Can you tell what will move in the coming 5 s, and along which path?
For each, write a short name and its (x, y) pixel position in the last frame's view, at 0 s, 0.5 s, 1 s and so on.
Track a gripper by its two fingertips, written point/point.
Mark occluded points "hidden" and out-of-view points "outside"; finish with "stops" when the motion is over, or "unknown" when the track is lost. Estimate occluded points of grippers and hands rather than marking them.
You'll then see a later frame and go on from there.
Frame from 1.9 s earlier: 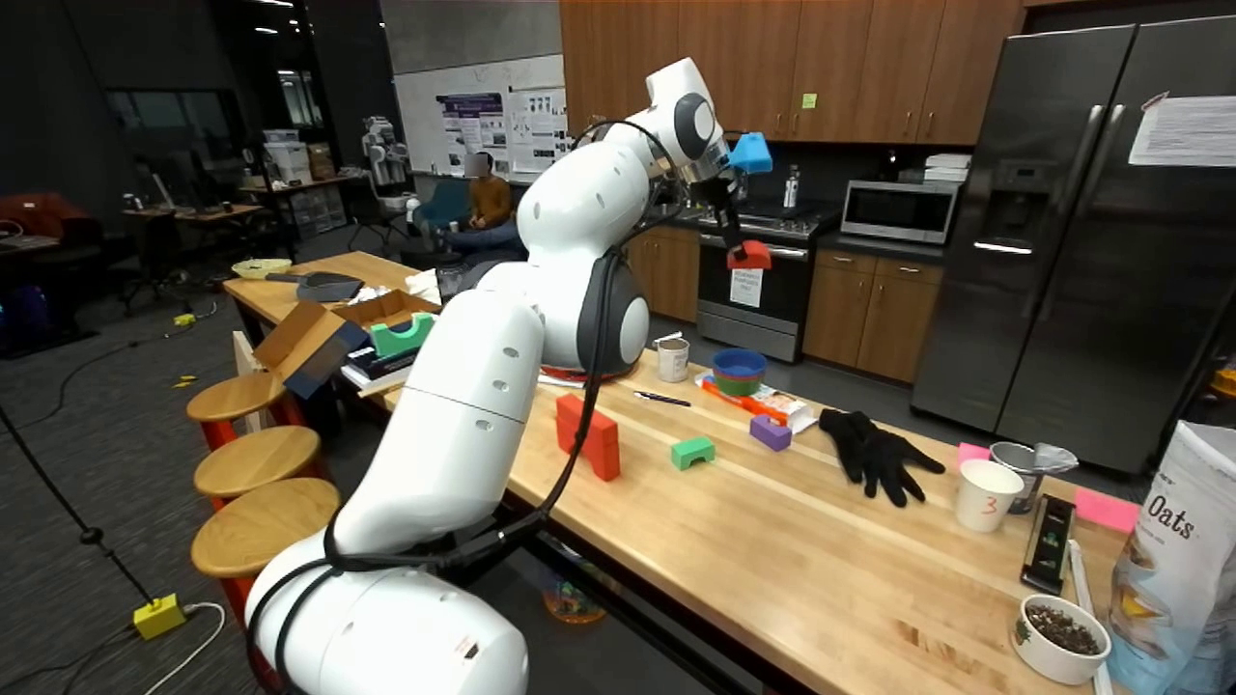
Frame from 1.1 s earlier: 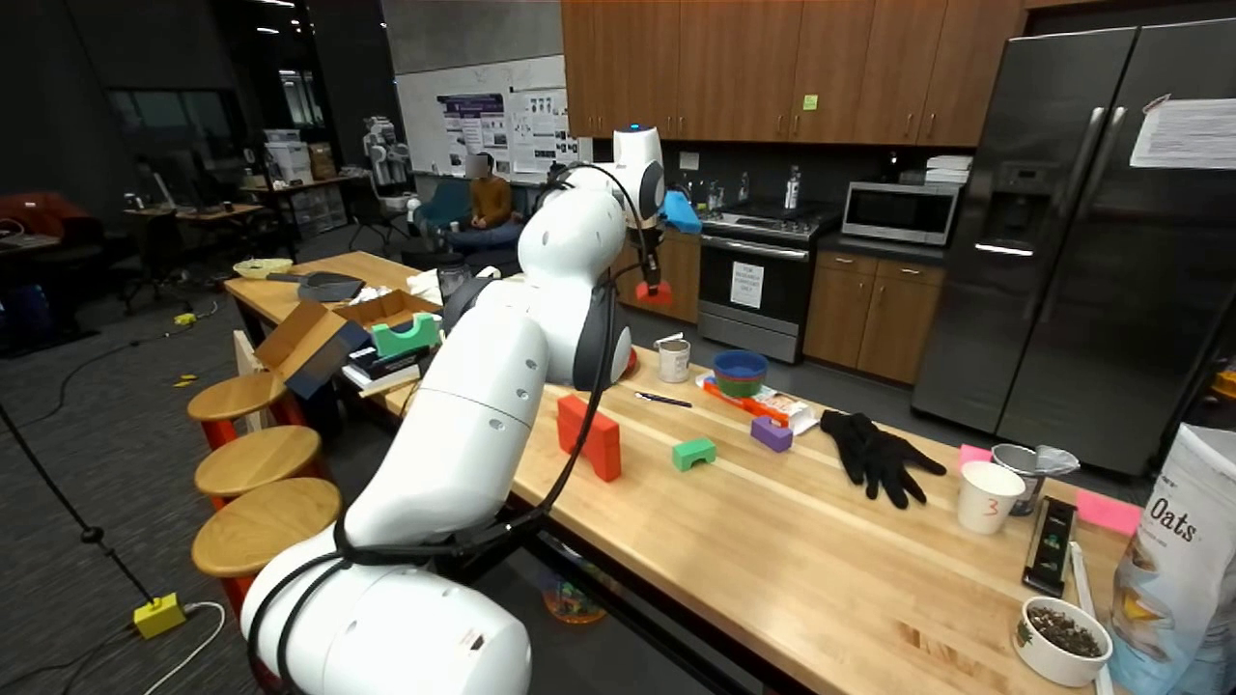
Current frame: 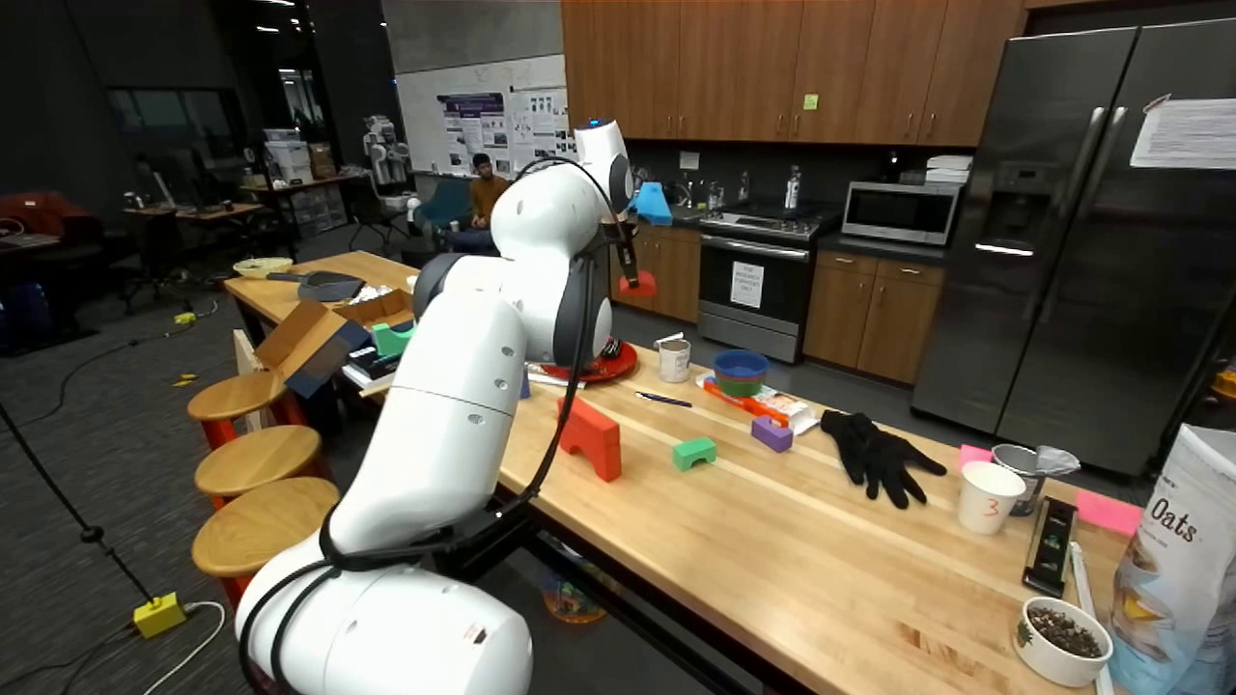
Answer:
small red foam block: (637, 284) (642, 316) (628, 361) (624, 345) (617, 335) (605, 334) (589, 334) (557, 349) (543, 362) (537, 370) (548, 367)
gripper: (633, 275)/(635, 285) (639, 308)/(641, 318) (624, 348)/(626, 356) (618, 343)/(620, 350) (618, 311)/(621, 319) (617, 307)/(619, 314) (580, 323)/(581, 328) (548, 332)/(547, 337) (529, 356)/(523, 360) (531, 361)/(524, 365) (547, 359)/(541, 363)

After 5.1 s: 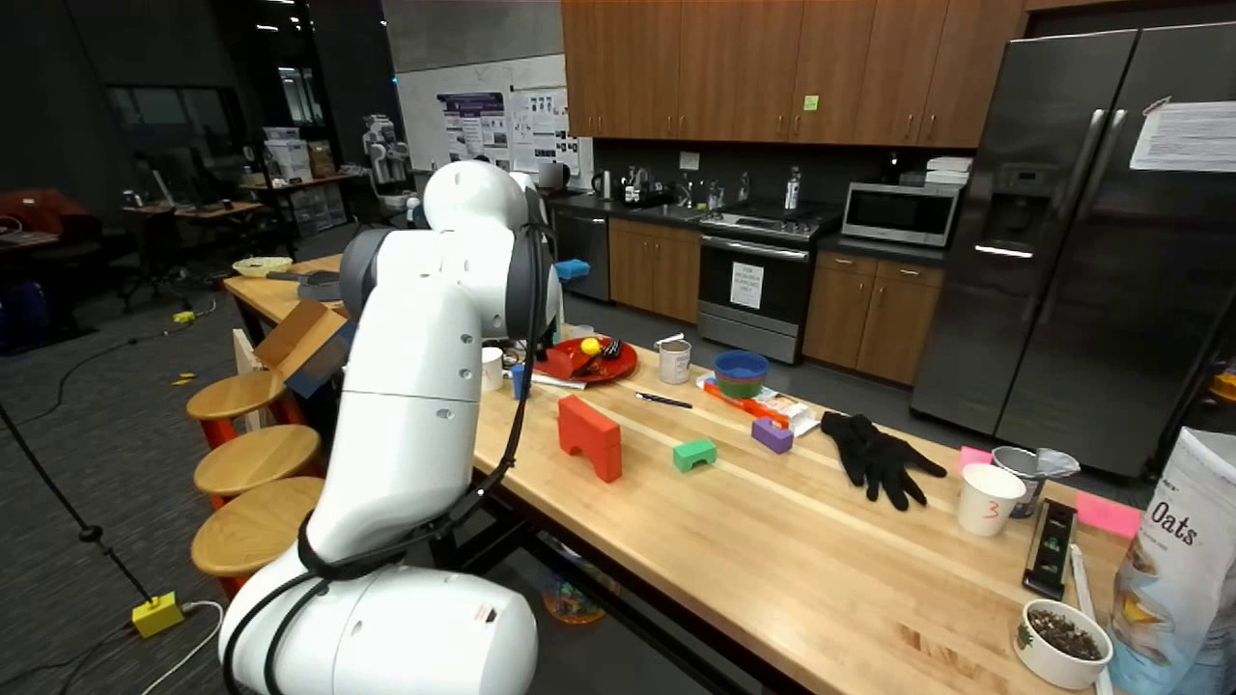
small red foam block: (552, 365) (545, 363) (524, 374) (528, 383) (546, 390) (557, 392) stops
gripper: (550, 355)/(544, 359) (542, 356)/(532, 358) (517, 368)/(502, 365) (538, 380)/(521, 375) (552, 387)/(536, 382) (563, 387)/(546, 384) stops

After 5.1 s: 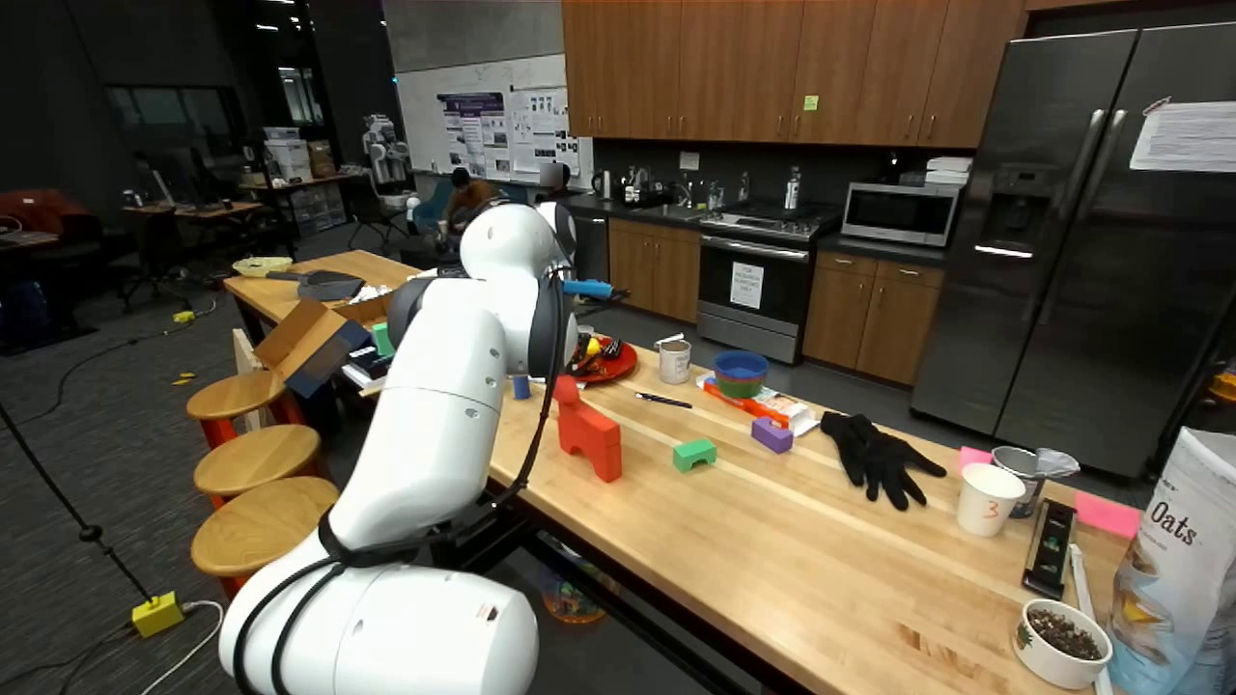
gripper: (569, 383)/(551, 383) (570, 386)/(552, 387) (570, 386)/(552, 386) (573, 386)/(547, 387) (580, 385)/(538, 387) (580, 386)/(538, 389) (569, 389)/(531, 389) (557, 386)/(521, 386) (530, 373)/(489, 375) (472, 393)/(424, 393) (409, 429)/(360, 424)

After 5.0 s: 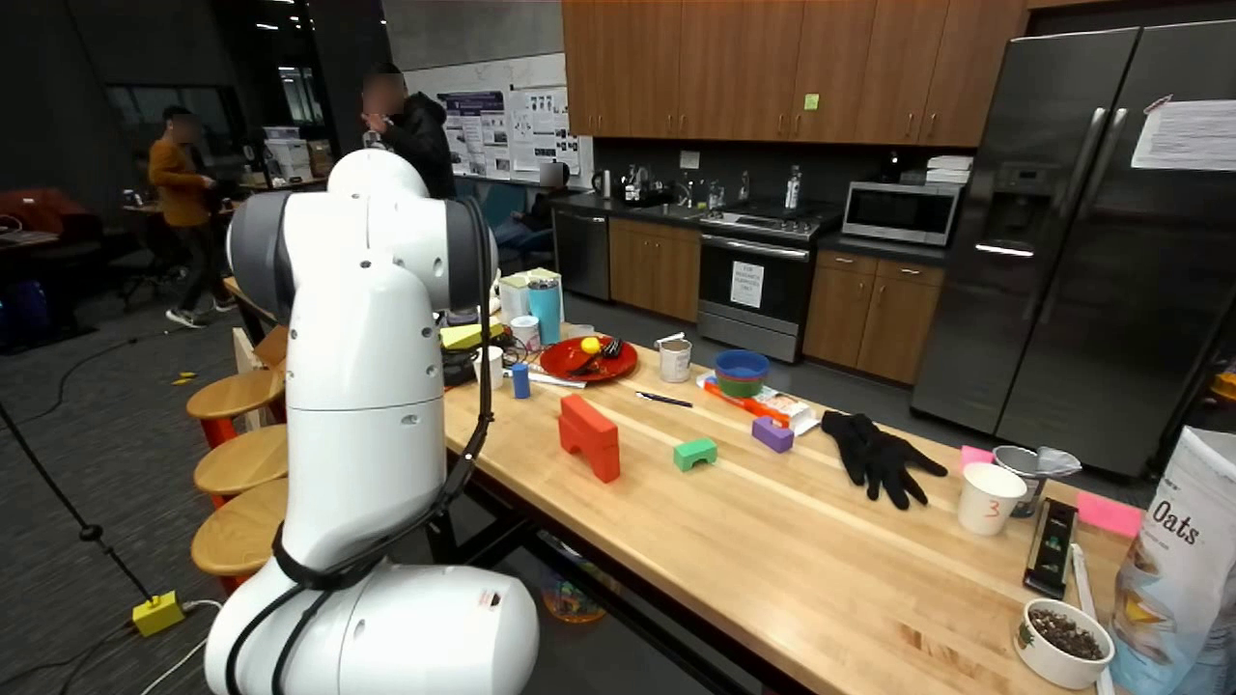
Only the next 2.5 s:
gripper: (409, 429)/(360, 424) (391, 456)/(342, 451) (393, 459)/(345, 454) (393, 459)/(345, 454) (376, 462)/(326, 462) (305, 472)/(257, 472)

